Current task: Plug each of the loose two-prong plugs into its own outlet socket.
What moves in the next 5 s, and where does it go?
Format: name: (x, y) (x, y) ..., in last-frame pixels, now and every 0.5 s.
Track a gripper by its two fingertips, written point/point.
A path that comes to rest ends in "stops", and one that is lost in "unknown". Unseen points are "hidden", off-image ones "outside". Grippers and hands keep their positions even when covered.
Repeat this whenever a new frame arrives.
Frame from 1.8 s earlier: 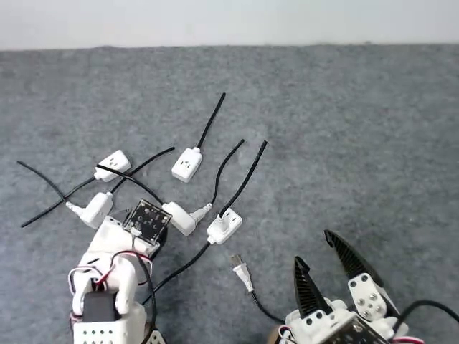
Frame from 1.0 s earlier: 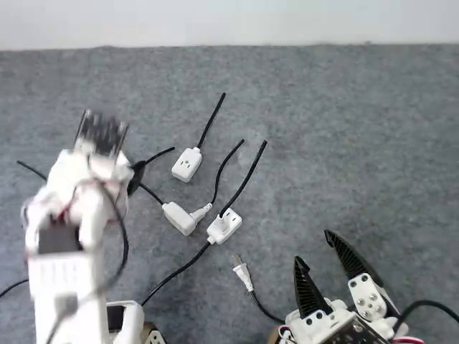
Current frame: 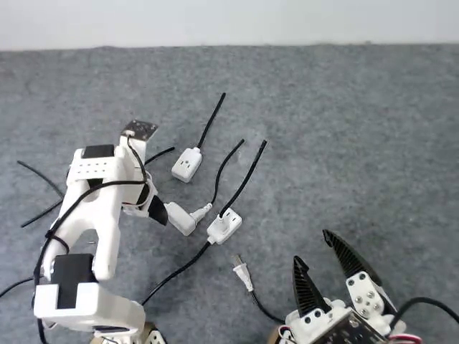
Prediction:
white outlet with inserted plug: (94, 203) (94, 203) (69, 205) (44, 206) hidden hidden hidden hidden hidden hidden hidden
white outlet with black cord: (98, 175) (98, 175) (93, 174) (87, 173) (83, 176) stops
left gripper: (104, 215)/(166, 225) (87, 211)/(148, 209) (66, 215)/(126, 206) (44, 219)/(103, 204) (12, 233)/(61, 211) (5, 240)/(63, 219) (7, 241)/(74, 221) (32, 271)/(99, 256) (25, 279)/(85, 259) (36, 276)/(82, 258) (47, 272)/(78, 258)

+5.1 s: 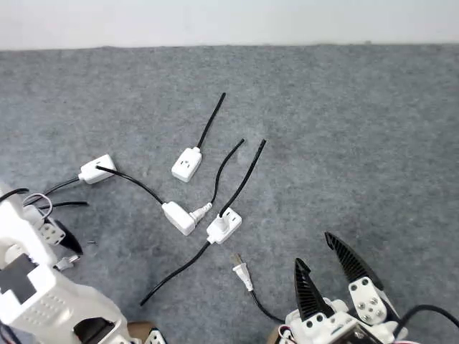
white two-prong plug with black cord: (49, 272) (49, 272) (49, 272) (48, 273) (45, 275) (43, 278) (43, 258) (64, 223) (85, 216) (89, 216) (89, 216)
left gripper: (47, 272)/(82, 254) (36, 268)/(87, 225) (44, 279)/(90, 238) (44, 280)/(83, 236) (48, 282)/(69, 257) (52, 284)/(61, 277) (50, 267)/(58, 259) (70, 236)/(79, 231) (86, 229)/(123, 213) (112, 235)/(162, 212) (100, 232)/(150, 206)
right gripper: (298, 258)/(326, 232) (298, 258)/(326, 232) (298, 258)/(326, 232) (298, 258)/(326, 232) (298, 258)/(326, 232) (298, 258)/(326, 232) (298, 258)/(326, 232) (298, 258)/(326, 232) (298, 258)/(326, 232) (298, 258)/(326, 232) (266, 252)/(291, 224)

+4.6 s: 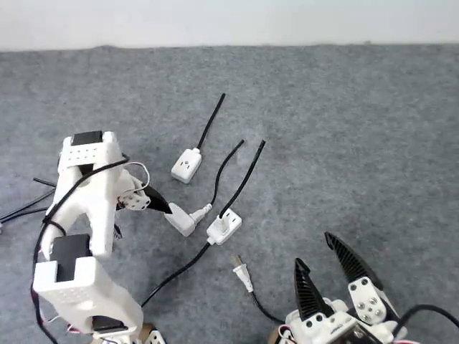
white outlet with inserted plug: (180, 209) (180, 209) (180, 209) (180, 209) (180, 209) (203, 189) (241, 178) (280, 171) (305, 168) (307, 171) (307, 171)
white outlet with black cord: (194, 153) (194, 153) (194, 153) (194, 153) (194, 153) (195, 152) (201, 143) (209, 132) (214, 126) stops
left gripper: (120, 236)/(172, 214) (93, 230)/(142, 203) (65, 224)/(112, 192) (43, 218)/(87, 183) stops
right gripper: (298, 258)/(326, 232) (255, 249)/(278, 220) (212, 241)/(231, 209) (176, 232)/(190, 201) (175, 225)/(187, 207) (195, 200)/(209, 185) (231, 186)/(248, 175) (270, 177)/(290, 170) (292, 170)/(317, 163) (285, 165)/(319, 156) (255, 163)/(287, 150)

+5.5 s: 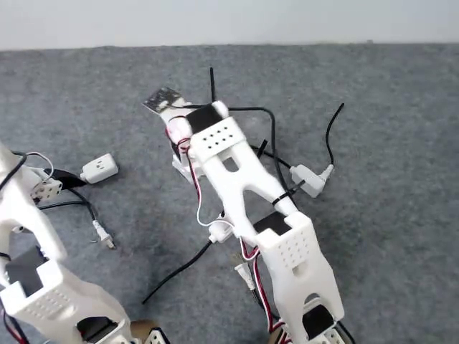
white outlet with black cord: (214, 126) (214, 126) (214, 126) (214, 126) (214, 126) (227, 128) (232, 130) (232, 132) (232, 133) (232, 133) hidden
left gripper: (43, 218)/(87, 184) (46, 223)/(92, 190) (46, 223)/(92, 190) (46, 223)/(92, 190) (46, 223)/(92, 190) (46, 223)/(92, 190) (47, 225)/(93, 193) (47, 225)/(93, 193) (61, 222)/(108, 191) (89, 212)/(139, 184) (92, 195)/(148, 172)
right gripper: (201, 172)/(226, 152) (194, 179)/(217, 158) (195, 179)/(217, 158) (188, 164)/(212, 143) (191, 156)/(212, 138) (209, 149)/(229, 135) (226, 148)/(245, 136) (240, 145)/(260, 135) (228, 149)/(248, 137) (210, 156)/(230, 140) (216, 148)/(239, 132)

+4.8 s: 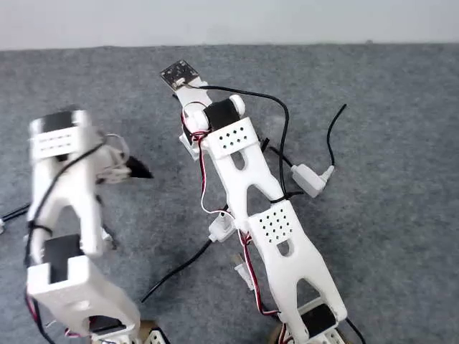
left gripper: (102, 204)/(153, 177) (78, 181)/(139, 165) (55, 159)/(124, 153) (91, 181)/(163, 197) (119, 224)/(182, 244) (125, 226)/(185, 244) (125, 226)/(185, 243) (127, 226)/(185, 245) stops
right gripper: (209, 155)/(229, 139) (228, 137)/(253, 122) (247, 118)/(276, 105) (247, 178)/(277, 158) (260, 242)/(285, 218) (252, 267)/(273, 243) (237, 280)/(256, 255) (238, 285)/(257, 260) (240, 287)/(256, 266) (242, 288)/(256, 273) (245, 289)/(255, 280)

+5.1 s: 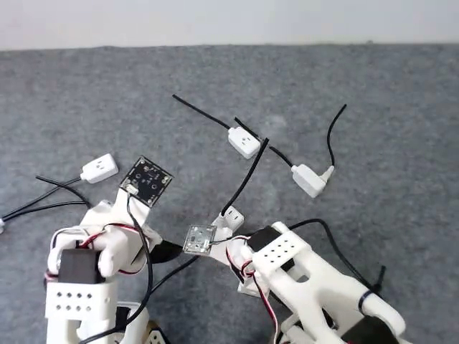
left gripper: (129, 226)/(184, 249) (129, 226)/(184, 249) (131, 216)/(188, 240) (136, 192)/(199, 219) (141, 169)/(210, 198) (142, 158)/(213, 190) (140, 157)/(211, 191) (141, 158)/(211, 195) (143, 158)/(208, 193) (142, 161)/(205, 191) (141, 163)/(205, 193)
right gripper: (245, 290)/(255, 281) (243, 279)/(252, 270) (239, 265)/(248, 255) (233, 245)/(242, 236) (226, 226)/(236, 216) (224, 219)/(233, 209) (224, 219)/(233, 209) (221, 221)/(231, 211) (217, 226)/(227, 216) (219, 228)/(229, 218) (221, 229)/(230, 219)

